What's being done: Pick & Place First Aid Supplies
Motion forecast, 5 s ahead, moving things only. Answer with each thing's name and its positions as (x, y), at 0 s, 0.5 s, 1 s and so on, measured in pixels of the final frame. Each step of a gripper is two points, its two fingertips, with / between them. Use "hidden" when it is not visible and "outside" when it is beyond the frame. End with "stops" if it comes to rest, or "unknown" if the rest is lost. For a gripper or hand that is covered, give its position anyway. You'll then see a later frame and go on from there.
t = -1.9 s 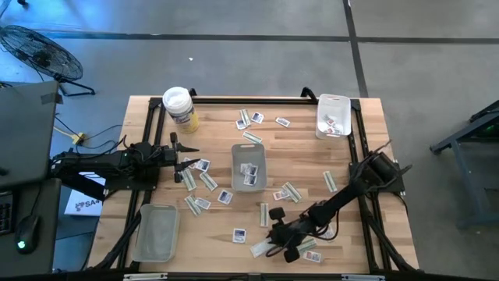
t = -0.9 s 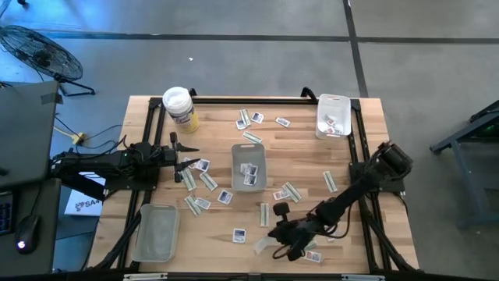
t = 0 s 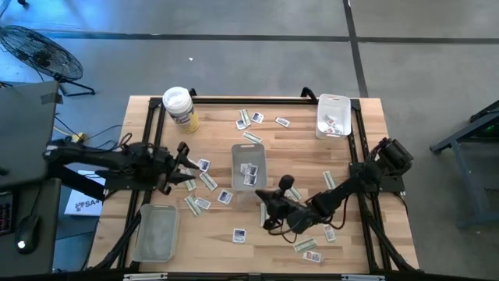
adhesive bandage strip: (248, 196) (250, 189) (257, 186) (259, 185) (256, 184) (246, 186) (228, 190) hidden hidden hidden hidden
robot's left gripper: (200, 172)/(197, 180) (229, 179)/(227, 188) (251, 183)/(249, 195) (252, 181)/(250, 194) (253, 180)/(253, 188) (249, 181)/(249, 181) (201, 205)/(201, 205) (157, 222)/(157, 222) (163, 215)/(163, 215) (167, 216)/(167, 218) (162, 224)/(162, 229)
robot's right gripper: (256, 191)/(256, 191) (257, 187)/(257, 187) (265, 187)/(265, 187) (268, 185)/(268, 185) (265, 185)/(265, 185) (269, 191)/(271, 189) (278, 202)/(281, 197) (273, 191)/(275, 187) (267, 194)/(269, 190) (267, 195)/(269, 190) (265, 205)/(266, 200)

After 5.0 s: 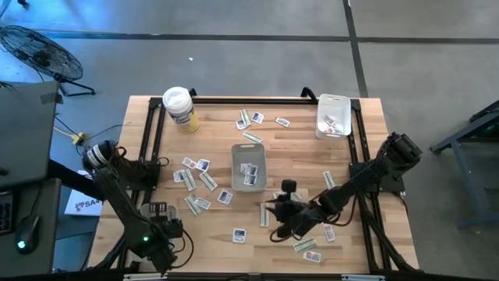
adhesive bandage strip: (264, 215) (264, 215) (263, 214) (262, 212) (264, 212) (264, 211) (261, 213) (255, 218) (250, 223) (247, 227) (241, 227)
robot's left gripper: (162, 225)/(162, 230) (197, 207)/(198, 212) (208, 193)/(209, 198) (210, 194)/(211, 198) (212, 192)/(214, 196) (214, 192)/(216, 196) (226, 199)/(227, 203) (245, 214)/(244, 218) (248, 219)/(247, 224) (248, 220)/(248, 220) (231, 223)/(231, 223)
robot's right gripper: (265, 207)/(266, 202) (264, 230)/(263, 226) (264, 227)/(263, 222) (263, 222)/(263, 217) (262, 221)/(262, 218) (263, 220)/(263, 216) (263, 219)/(263, 219) (254, 229)/(254, 229) (251, 228)/(250, 228) (250, 229)/(250, 229) (253, 232)/(253, 225)

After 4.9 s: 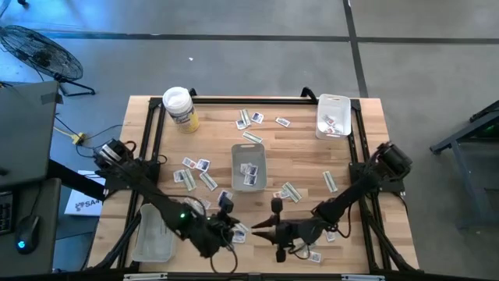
adhesive bandage strip: (241, 227) hidden hidden hidden hidden hidden hidden hidden hidden (160, 225) (160, 225)
robot's left gripper: (239, 222)/(239, 222) (175, 225)/(175, 225) (149, 219)/(149, 219) (149, 223)/(149, 223) (149, 225)/(149, 225) (150, 226)/(150, 226) (151, 224)/(151, 224) (152, 222)/(154, 227) (169, 219)/(171, 224) (198, 205)/(201, 210) (199, 205)/(201, 210)
robot's right gripper: (252, 232)/(251, 227) (255, 230)/(255, 220) (252, 224)/(253, 215) (250, 224)/(250, 216) stops

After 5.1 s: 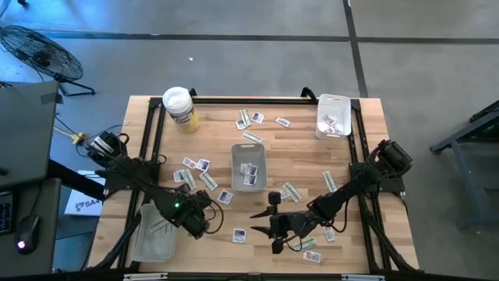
robot's left gripper: (199, 205)/(202, 210) (201, 209)/(203, 214) (199, 212)/(201, 217) (201, 212)/(202, 215) (204, 213)/(204, 214) (176, 220)/(176, 220) (153, 236)/(153, 236) (160, 223)/(160, 223) (160, 222)/(160, 226) (179, 212)/(179, 217) (201, 192)/(202, 197)

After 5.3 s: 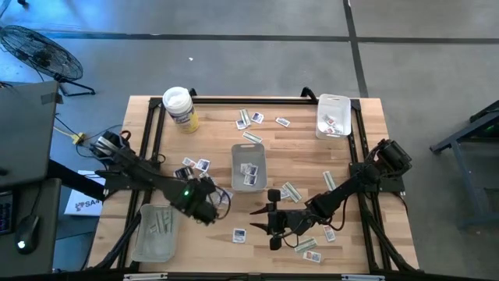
blue and white wipe packet: (203, 165) (203, 165) (203, 165) (203, 165) (203, 165) (208, 157) stops
robot's left gripper: (197, 185)/(198, 189) (195, 187)/(197, 191) (192, 182)/(197, 188) (194, 181)/(198, 187) (194, 183)/(196, 186) (202, 183)/(202, 183) (181, 201)/(181, 201) (149, 225)/(149, 225) (157, 224)/(157, 224) (157, 225)/(158, 227) (154, 224)/(156, 229)

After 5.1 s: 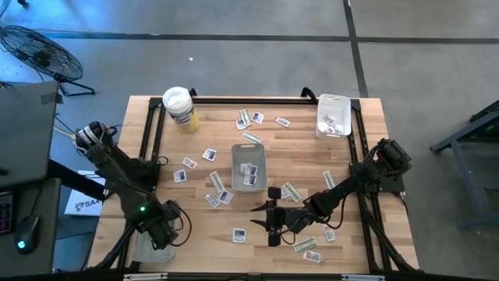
robot's left gripper: (158, 222)/(160, 227) (201, 186)/(204, 191) (210, 173)/(213, 177) (210, 175)/(213, 178) (210, 173)/(213, 176) (211, 172)/(213, 175) (210, 170)/(210, 171) (194, 182)/(194, 182) (166, 208)/(166, 208) (159, 217)/(159, 217) (160, 218)/(160, 218)

